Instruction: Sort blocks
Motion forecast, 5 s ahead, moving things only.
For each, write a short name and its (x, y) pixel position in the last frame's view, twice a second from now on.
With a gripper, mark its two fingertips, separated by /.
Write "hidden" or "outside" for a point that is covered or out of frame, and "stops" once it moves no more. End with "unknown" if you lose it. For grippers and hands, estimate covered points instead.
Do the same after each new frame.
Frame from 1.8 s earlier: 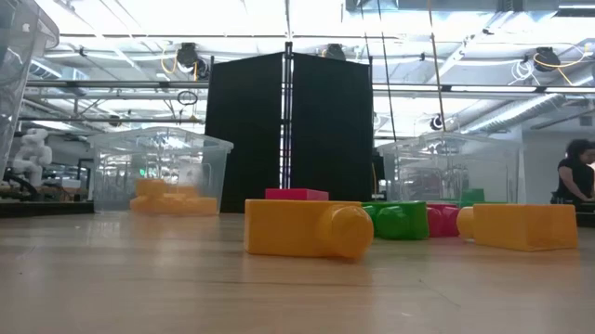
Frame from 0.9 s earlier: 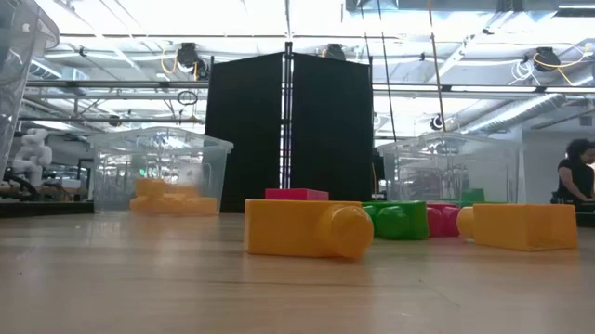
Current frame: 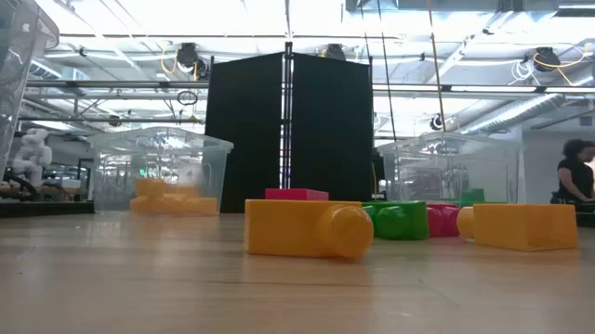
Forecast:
yellow block: hidden hidden hidden hidden hidden hidden hidden hidden (236, 52) (197, 96) (190, 166)
robot's left gripper: outside outside outside outside outside outside outside outside (245, 31)/(246, 31) (193, 98)/(194, 98) (169, 121)/(185, 122)

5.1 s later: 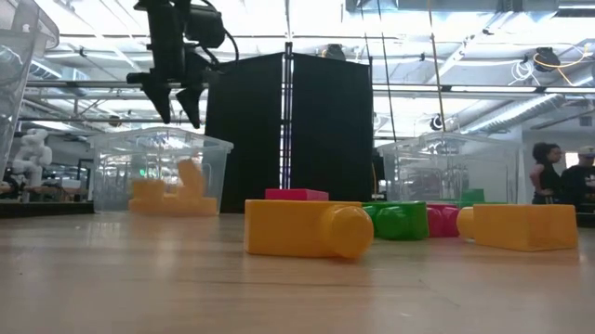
robot's left gripper: (170, 121)/(188, 121) (190, 87)/(208, 81) (184, 67)/(201, 59) (183, 67)/(200, 59) (183, 67)/(200, 60) (183, 67)/(200, 60) (184, 67)/(201, 59) (212, 53)/(228, 41) outside outside outside
robot's right gripper: outside (315, 84)/(317, 87) (308, 172)/(302, 164) (297, 192)/(294, 185) (307, 205)/(301, 201) (313, 210)/(307, 204) (315, 207)/(313, 205) (298, 62)/(300, 65) outside outside outside

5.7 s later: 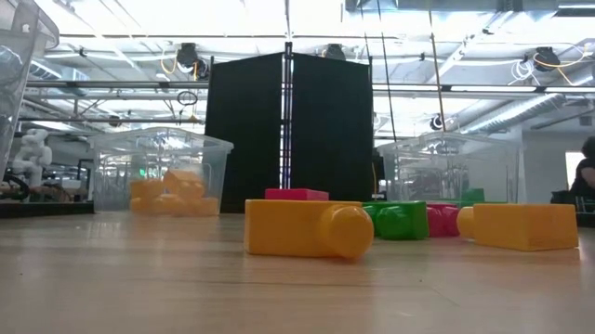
yellow block: hidden hidden hidden hidden hidden hidden (209, 71) (198, 103) (178, 154) (166, 186) (166, 186)
yellow block: (147, 188) (147, 188) (147, 188) (147, 188) (147, 188) (147, 188) (147, 188) (143, 189) (137, 190) stops
robot's left gripper: outside outside outside outside outside outside (251, 45)/(252, 44) (181, 89)/(184, 89) (165, 93)/(183, 94) (186, 86)/(202, 83) (188, 83)/(204, 79)
robot's right gripper: outside outside outside outside outside outside outside outside outside/(399, 3) (393, 57)/(364, 72) (376, 192)/(346, 193)

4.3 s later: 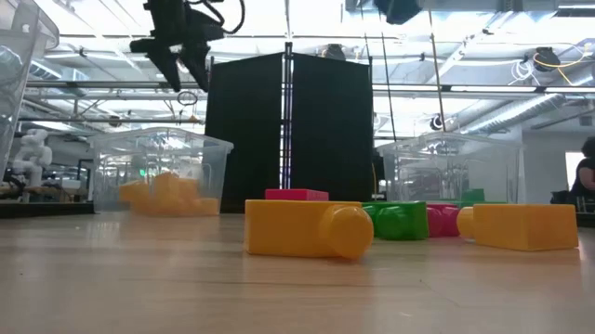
yellow block: hidden hidden hidden (340, 175) (306, 35) (302, 9) (304, 16) (303, 15) (301, 20) (299, 26) (300, 27)
robot's left gripper: (180, 90)/(196, 87) (187, 84)/(203, 81) (188, 83)/(204, 79) (190, 82)/(206, 78) (250, 54)/(266, 38) (280, 16)/outside (282, 10)/outside (288, 23)/outside (295, 25)/(306, 1) (293, 33)/(305, 11) (297, 40)/(310, 18)
robot's right gripper: outside/(391, 26) (374, 150)/(345, 154) (362, 218)/(339, 214) (351, 197)/(341, 195) (298, 30)/(298, 34) (296, 5)/(297, 9) (300, 17)/(301, 20) (298, 12)/(299, 15) (297, 25)/(298, 27) stops

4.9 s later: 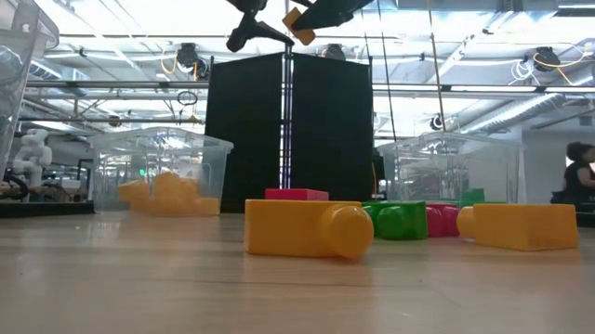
yellow block: (299, 26) (300, 29) (304, 27) (291, 45) (244, 93) (197, 142) (151, 190) (151, 190) (151, 190) (148, 191) (141, 194)
yellow block: (134, 191) (134, 191) (134, 191) (134, 191) (132, 193) (130, 194) (127, 196) stops
red block: (439, 220) (439, 220) (439, 220) (439, 220) (439, 220) (439, 220) (439, 220) (439, 220) (437, 220) (429, 220) (405, 192)
robot's left gripper: (295, 39)/(308, 16) (302, 40)/(309, 28) (304, 35)/(307, 31) (291, 50)/(293, 47) (220, 99)/(223, 98) (164, 107)/(177, 109) (177, 103)/(195, 103) (203, 86)/(221, 78) (208, 75)/(226, 66) stops
robot's right gripper: (295, 26)/(296, 28) (296, 28)/(297, 29) (294, 24)/(296, 27) (301, 35)/(301, 36) (315, 53)/(313, 53) (325, 60)/(320, 61) (394, 39)/(373, 57) (418, 143)/(393, 150) (431, 202)/(408, 204) (422, 234)/(408, 234) (393, 197)/(390, 197)

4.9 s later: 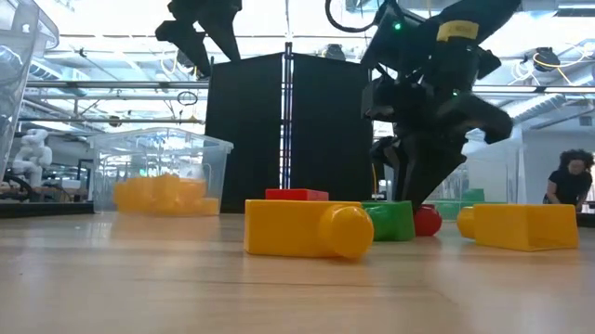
yellow block: (142, 192) (137, 203) stops
yellow block: (125, 196) (114, 203) stops
red block: (418, 220) (350, 81) hidden hidden hidden hidden hidden hidden hidden hidden hidden
robot's left gripper: (210, 74)/(228, 64) (258, 53)/(277, 34) outside outside outside outside outside outside outside outside outside
robot's right gripper: (403, 215)/(399, 215) (342, 76)/(341, 77) outside outside outside outside outside outside outside outside outside

